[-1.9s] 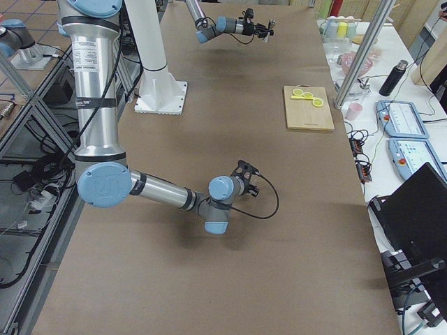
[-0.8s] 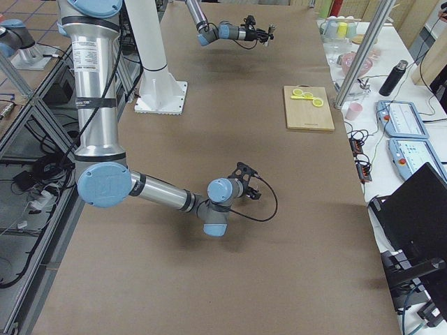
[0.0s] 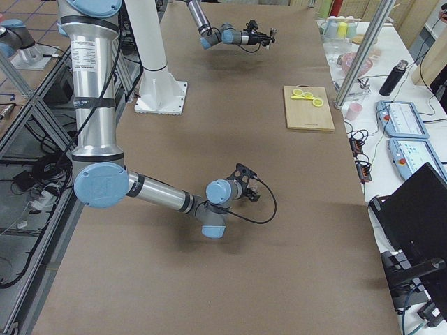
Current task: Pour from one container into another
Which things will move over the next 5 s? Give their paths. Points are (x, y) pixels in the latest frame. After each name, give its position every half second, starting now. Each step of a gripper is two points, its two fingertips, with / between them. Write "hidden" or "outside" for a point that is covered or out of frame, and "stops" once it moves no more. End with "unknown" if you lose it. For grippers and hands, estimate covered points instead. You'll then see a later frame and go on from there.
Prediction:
robot's right gripper: (240, 183)/(256, 194) (239, 190)/(255, 201) (237, 199)/(251, 215) (224, 204)/(233, 224) (217, 211)/(219, 233) (218, 223)/(213, 246) (219, 225)/(212, 249) (223, 222)/(216, 245) (225, 217)/(219, 241) (231, 209)/(227, 233) (232, 207)/(229, 231)

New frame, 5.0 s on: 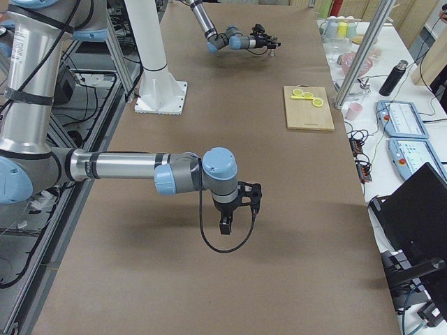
robot's left gripper: (275, 39)/(281, 46) (275, 36)/(281, 43) (274, 31)/(280, 38) (277, 24)/(282, 32) (279, 22)/(282, 32) (278, 24)/(278, 37) (277, 30)/(272, 43) (279, 25)/(271, 37) (278, 21)/(269, 30) (277, 14)/(269, 23) (275, 9)/(270, 17)

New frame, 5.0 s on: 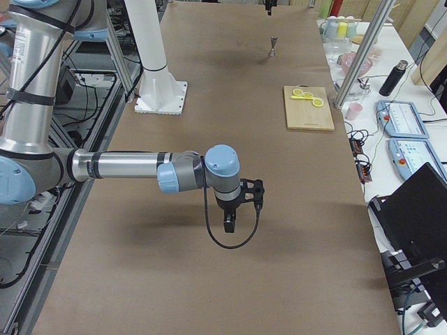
robot's left gripper: (275, 9)/(270, 17) (269, 7)/(266, 14) (262, 5)/(260, 11) outside/(254, 6) outside/(245, 1) stops

